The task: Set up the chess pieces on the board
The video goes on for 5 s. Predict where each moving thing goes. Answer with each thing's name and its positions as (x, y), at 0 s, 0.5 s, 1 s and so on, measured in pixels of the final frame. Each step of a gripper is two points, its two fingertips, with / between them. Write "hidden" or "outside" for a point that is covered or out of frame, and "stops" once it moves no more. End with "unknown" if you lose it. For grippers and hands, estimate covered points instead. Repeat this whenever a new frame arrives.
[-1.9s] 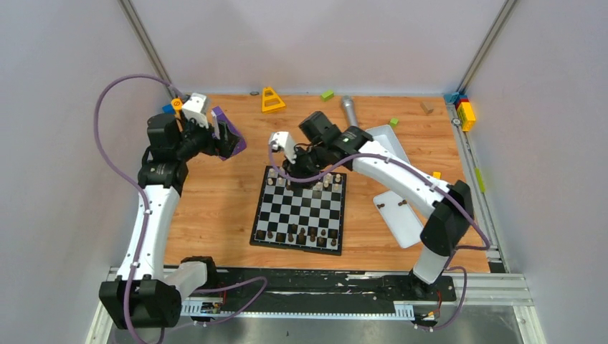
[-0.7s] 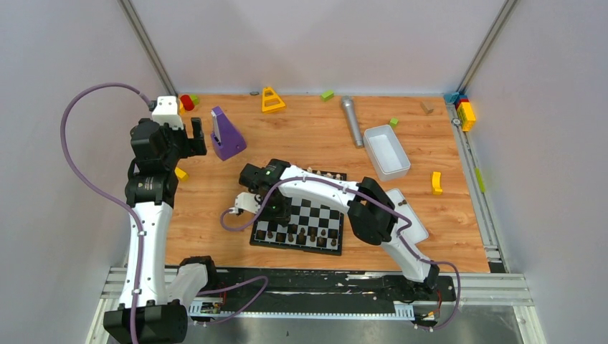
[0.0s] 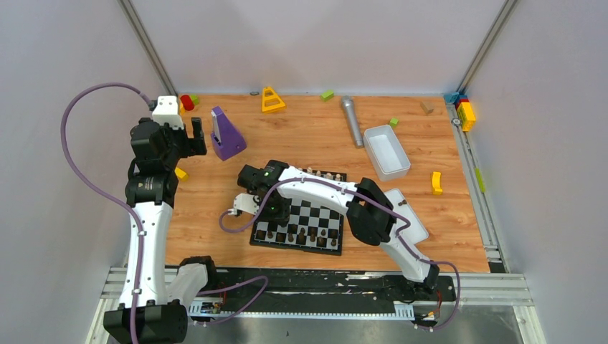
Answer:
robot's left gripper: (169, 133)/(200, 132) (169, 134)/(201, 133) (170, 134)/(201, 134) (169, 134)/(201, 134) (176, 133)/(206, 134) (211, 130)/(235, 141) (221, 133)/(242, 146) stops
robot's right gripper: (286, 224)/(286, 221) (286, 225)/(286, 222) (286, 226)/(286, 222) (285, 228)/(285, 220) (288, 205)/(290, 197) (372, 194)/(378, 189) (387, 205)/(392, 201) (396, 203)/(401, 197) (397, 207)/(401, 200) (401, 210)/(405, 201) (409, 210)/(412, 202)

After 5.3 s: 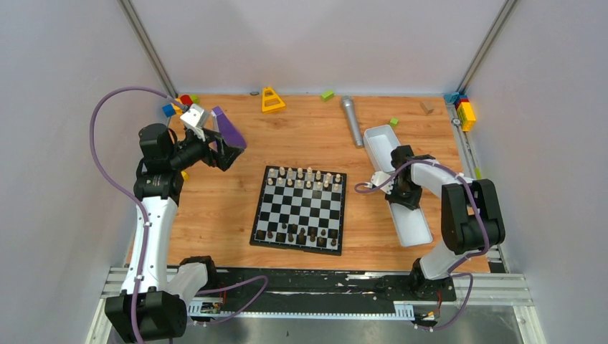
dark chess pawn: hidden hidden (325, 192) (305, 202) (300, 207) stops
robot's left gripper: (221, 134)/(242, 147) (223, 135)/(243, 149) (230, 136)/(247, 152) (230, 136)/(248, 154) (230, 136)/(248, 154) (230, 138)/(248, 156) (247, 152)/(260, 174) (287, 175)/(293, 198) (301, 187)/(307, 203) (299, 199)/(303, 211) (302, 206)/(304, 210)
robot's right gripper: (412, 208)/(413, 204) (395, 204)/(396, 202) (330, 190)/(331, 188) (299, 201)/(299, 198) (297, 207)/(298, 205) (298, 210)/(299, 204) (306, 198)/(307, 191) (349, 170)/(355, 162) (367, 168)/(375, 161) stops

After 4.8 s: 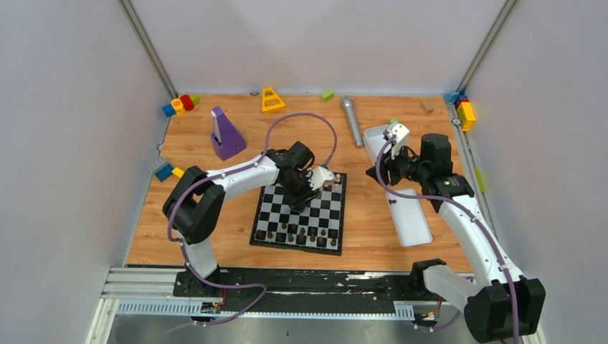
dark chess pawn: (300, 209) (300, 209) hidden hidden hidden hidden (273, 226) stops
robot's left gripper: (300, 205)/(303, 212) (302, 208)/(302, 208) (279, 206)/(279, 206) (272, 217)/(272, 217) (273, 222)/(273, 222) (274, 224)/(274, 224) (274, 222)/(275, 227) (271, 203)/(276, 223) (266, 189)/(274, 211) (265, 185)/(273, 207) (264, 184)/(272, 206)
robot's right gripper: (367, 171)/(375, 163) (366, 172)/(374, 164) (366, 173)/(374, 165) (366, 174)/(373, 166) (365, 175)/(373, 167) (365, 176)/(373, 168) (365, 176)/(373, 168) (384, 188)/(393, 182) (398, 204)/(404, 199) (398, 202)/(403, 195) (389, 204)/(393, 195)

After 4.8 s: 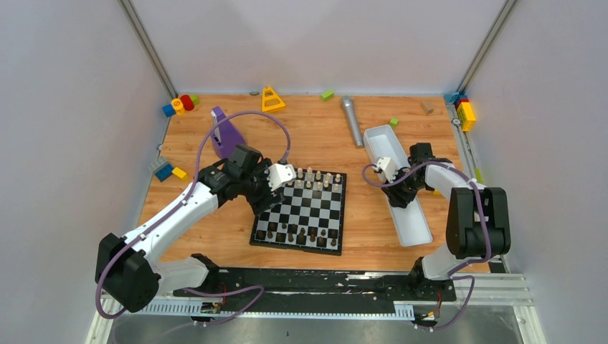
robot's left gripper: (265, 184)/(273, 206) (263, 183)/(271, 205) (265, 179)/(274, 202) (256, 166)/(270, 185) (215, 151)/(237, 165) (214, 156)/(235, 170) (214, 157)/(235, 171) (215, 157)/(236, 172) (247, 163)/(261, 182) (293, 174)/(300, 197) (312, 185)/(318, 205)
robot's right gripper: (392, 205)/(396, 196) (390, 203)/(392, 199) (394, 206)/(395, 204) (365, 205)/(365, 202) (340, 202)/(339, 200) (337, 200)/(336, 197) (336, 200)/(334, 195) (331, 200)/(329, 193) (348, 180)/(351, 172) (389, 167)/(396, 161) (391, 174)/(399, 170)

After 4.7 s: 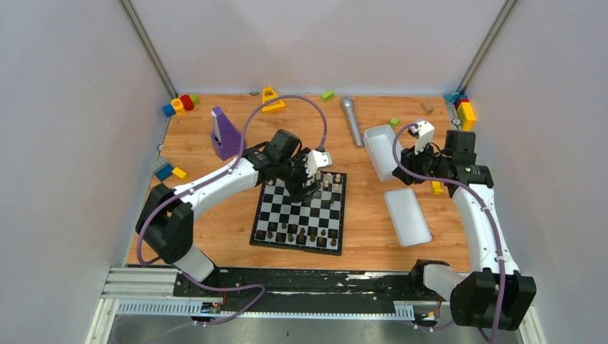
robot's left gripper: (306, 177)/(312, 199) (322, 188)/(326, 206) (330, 195)/(334, 209) (331, 199)/(334, 208) (335, 198)/(337, 204) (335, 203)/(335, 203) (319, 196)/(319, 196) (273, 188)/(273, 188) (263, 201)/(263, 201) (267, 209)/(267, 209) (266, 222)/(266, 222)

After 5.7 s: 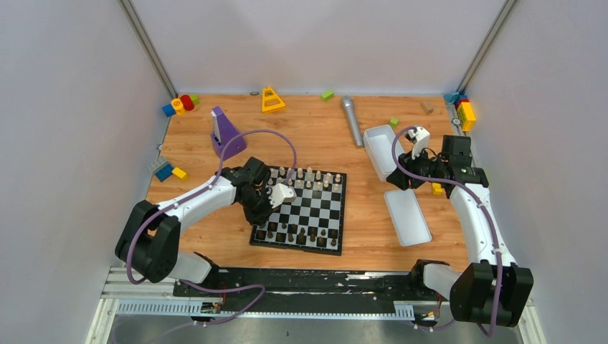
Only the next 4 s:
robot's left gripper: (264, 225)/(264, 225) (264, 223)/(265, 225) (263, 223)/(264, 227) (261, 213)/(265, 223) (246, 177)/(261, 196) (223, 154)/(246, 168) (194, 139)/(223, 146) (181, 149)/(214, 155) (191, 160)/(221, 168)
robot's right gripper: (387, 178)/(394, 174) (387, 179)/(394, 175) (387, 180)/(394, 175) (387, 180)/(394, 176) (387, 180)/(395, 175) (395, 172)/(417, 164) (410, 158)/(439, 154) (409, 166)/(439, 162) (410, 169)/(442, 163)

